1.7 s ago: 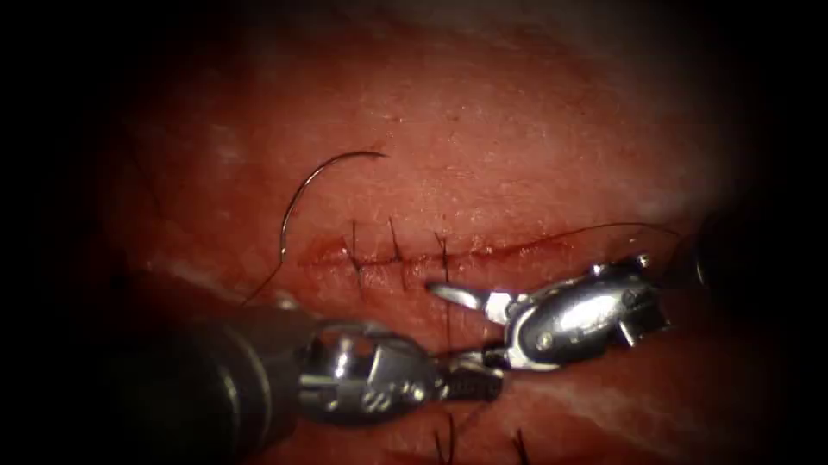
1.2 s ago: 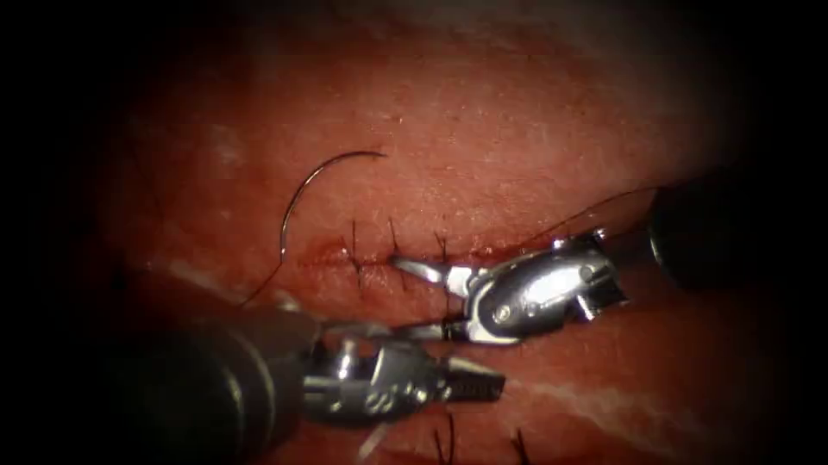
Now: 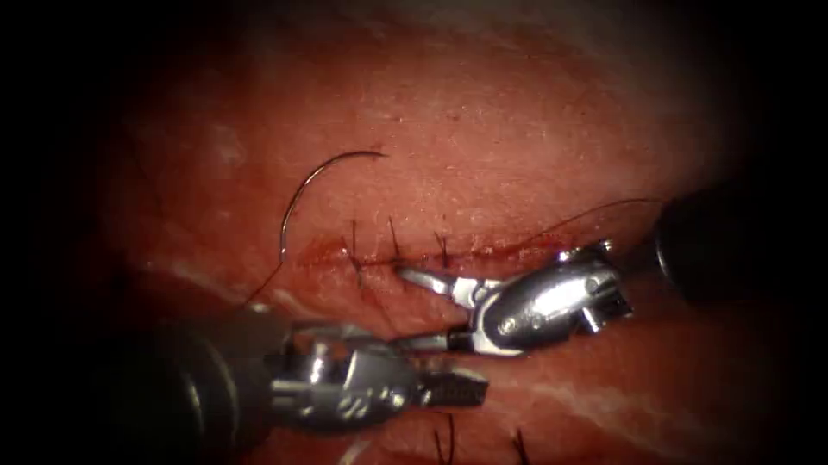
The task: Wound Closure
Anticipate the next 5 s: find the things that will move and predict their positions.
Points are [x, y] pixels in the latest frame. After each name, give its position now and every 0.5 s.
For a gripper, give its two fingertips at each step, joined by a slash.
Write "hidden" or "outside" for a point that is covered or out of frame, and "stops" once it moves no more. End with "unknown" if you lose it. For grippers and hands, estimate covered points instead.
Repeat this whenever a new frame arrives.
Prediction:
curved suture needle: [318, 183] [318, 183] [318, 183] [318, 183] [318, 183] [318, 183] [317, 189] [334, 173] [362, 142] [386, 157] [397, 166]
black suture thread: [556, 258] [420, 197] [420, 152] [420, 171] [420, 179] [424, 187] [426, 189] [471, 224] [543, 284] [493, 326] [476, 342]
left gripper: [486, 384]/[483, 400] [338, 230]/[336, 256] [282, 101]/[277, 161] [256, 77]/[253, 192] [266, 100]/[263, 225] [314, 123]/[324, 217] [352, 149]/[354, 184] [381, 134]/[380, 146] [408, 89]/[411, 107] [434, 108]/[438, 128] [447, 118]/[452, 141]
right gripper: [396, 270]/[387, 345] [455, 302]/[446, 378] [467, 301]/[457, 376] [477, 311]/[465, 386] [501, 335]/[487, 413] [481, 348]/[468, 426] [468, 353]/[456, 430] [448, 326]/[425, 398] [420, 279]/[379, 341] [384, 225]/[348, 281] [351, 218]/[334, 248]

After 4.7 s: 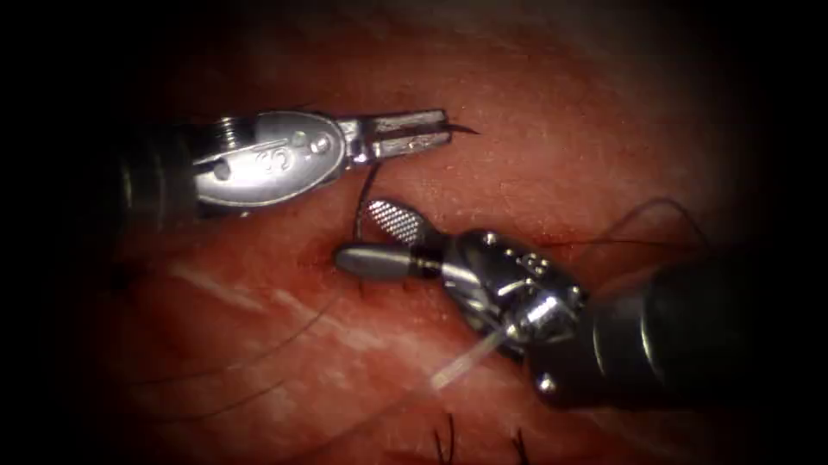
curved suture needle: [396, 163] [399, 168] [454, 196] [439, 185] [423, 173] [403, 177] [391, 174] [384, 160] [374, 132] [351, 101] [350, 131]
black suture thread: [472, 342] [479, 342] [433, 368] [385, 346] [336, 323] [320, 323] [347, 341] [387, 347] [424, 323] [472, 298] [525, 298]
left gripper: [445, 115]/[449, 137] [449, 120]/[454, 143] [387, 54]/[410, 199] [389, 74]/[418, 190] [392, 94]/[426, 181] [390, 144]/[419, 212] [396, 163]/[411, 198] [402, 162]/[407, 174] [393, 135]/[398, 147] [373, 100]/[377, 112] [382, 122]/[386, 138]
right gripper: [370, 204]/[335, 257] [339, 227]/[333, 242] [431, 227]/[426, 242] [453, 178]/[449, 198] [475, 129]/[472, 154] [468, 126]/[465, 152] [467, 110]/[461, 168] [462, 105]/[454, 185] [467, 130]/[444, 209] [471, 193]/[452, 242] [492, 191]/[467, 244]

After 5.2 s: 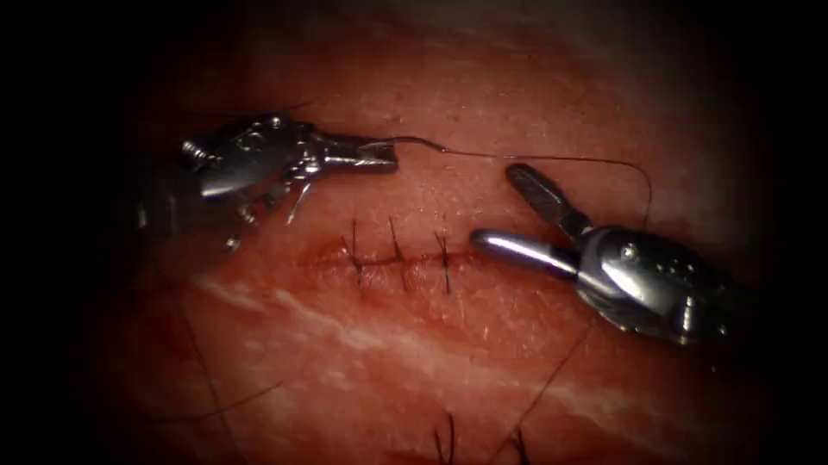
curved suture needle: [356, 159] [373, 168] [382, 175] [385, 180] [388, 186] [398, 188] [427, 180] [423, 198] stops
black suture thread: [543, 304] [548, 313] [554, 316] [556, 319] [556, 322] [557, 322] [562, 317] [556, 314] [554, 311] [549, 314] [543, 316]
left gripper: [393, 147]/[397, 165] [414, 158]/[417, 176] [423, 165]/[424, 182] [424, 172]/[426, 188] [426, 180]/[430, 195] [418, 180]/[426, 211] [368, 156]/[389, 256] [380, 177]/[400, 273] [407, 200]/[420, 259] [422, 206]/[430, 243] [437, 212]/[440, 226]
right gripper: [510, 168]/[472, 238] [470, 156]/[433, 224] [444, 141]/[413, 198] [433, 138]/[411, 180] [425, 145]/[412, 171] [434, 148]/[424, 169] [467, 127]/[459, 149] [443, 152]/[438, 174] [445, 150]/[435, 183] [452, 134]/[430, 195] [458, 119]/[424, 207]

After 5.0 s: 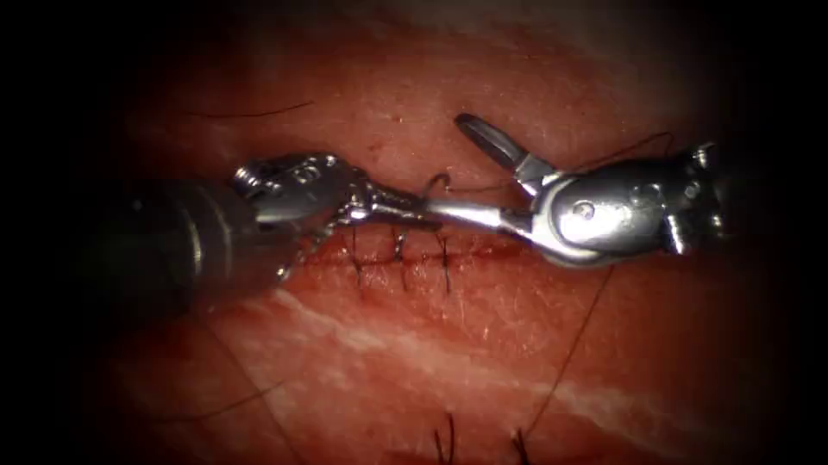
curved suture needle: [424, 204] [426, 209] [424, 211] [510, 217] [560, 217] [523, 196] [507, 198] [498, 200] [496, 205] [493, 210] [487, 228]
black suture thread: [543, 316] [537, 316] [517, 323] [505, 329] [543, 329] [556, 329] [561, 320] [563, 316] stops
left gripper: [437, 212]/[440, 226] [445, 226]/[445, 235] [444, 223]/[445, 235] [417, 158]/[442, 276] [480, 243]/[512, 347] [508, 291]/[530, 381] [505, 300]/[525, 389] [503, 303]/[522, 392] [502, 302]/[521, 390] stops
right gripper: [458, 119]/[424, 207] [439, 114]/[404, 200] [413, 152]/[404, 177] [499, 163]/[493, 186] [556, 167]/[550, 190] [515, 147]/[510, 169] [491, 161]/[486, 181] [479, 166]/[474, 185] [475, 171]/[471, 190] [472, 175]/[468, 194] [466, 195]/[463, 214]

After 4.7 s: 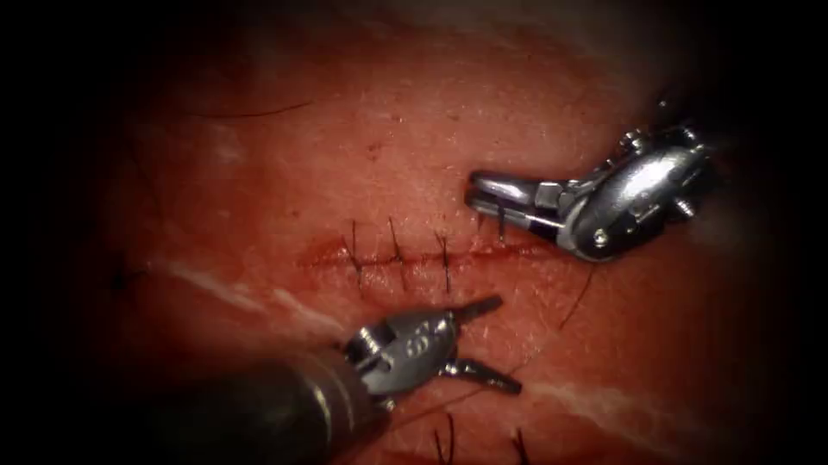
curved suture needle: [492, 212] [484, 239] [493, 275] [485, 283] [479, 276] [481, 273] [486, 272] [485, 269] [477, 270] [472, 271] [472, 285]
black suture thread: [563, 316] [569, 316] [556, 329] [550, 335] [552, 329] [559, 329] [563, 329] [558, 329] [550, 329] [555, 329] [528, 314]
left gripper: [501, 301]/[519, 387] [499, 296]/[519, 382] [490, 305]/[501, 382] [485, 330]/[493, 399] stops
right gripper: [471, 177]/[467, 196] [463, 207]/[461, 226] [474, 251]/[471, 266] [464, 258]/[463, 272] [456, 253]/[454, 269] [459, 252]/[456, 269] [463, 252]/[460, 270] [460, 249]/[458, 268] [452, 252]/[450, 270] [444, 252]/[443, 270] [447, 267]/[445, 285]

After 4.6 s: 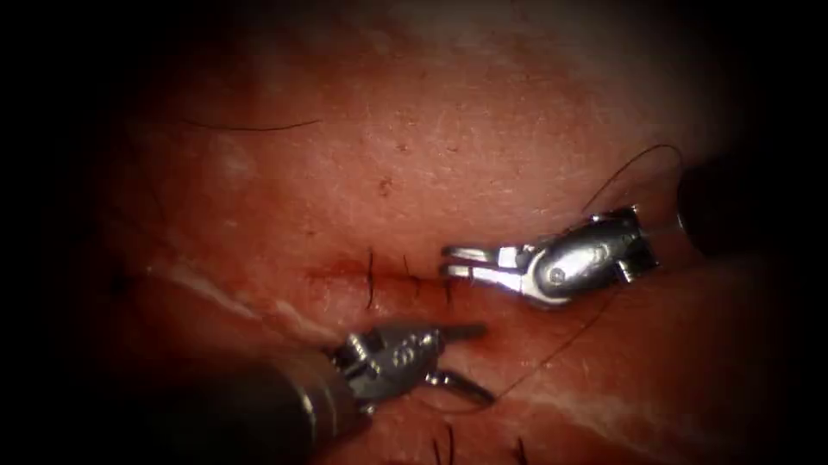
curved suture needle: [471, 271] [472, 289] [473, 307] [481, 305] [494, 290] [503, 277] [495, 273] [487, 268] [488, 259] [493, 248] [502, 237]
black suture thread: [556, 329] [521, 311] [486, 292] [469, 283] [464, 280] [459, 277] [456, 271] [453, 266] [456, 258] [458, 253] [452, 258]
left gripper: [485, 331]/[493, 402] [484, 330]/[492, 402] [483, 329]/[492, 403] [486, 327]/[494, 400] [492, 325]/[499, 395] [497, 321]/[502, 390] [496, 313]/[503, 381] [494, 304]/[503, 372] [497, 294]/[506, 363] [499, 286]/[508, 355] [492, 290]/[498, 354]
right gripper: [442, 252]/[441, 270] [448, 271]/[447, 289] [453, 290]/[452, 308] [462, 287]/[461, 305] [474, 271]/[473, 289] [484, 255]/[482, 277] [494, 236]/[482, 281] [504, 217]/[481, 285] [490, 216]/[475, 261] [475, 214]/[470, 232] [480, 199]/[477, 217]

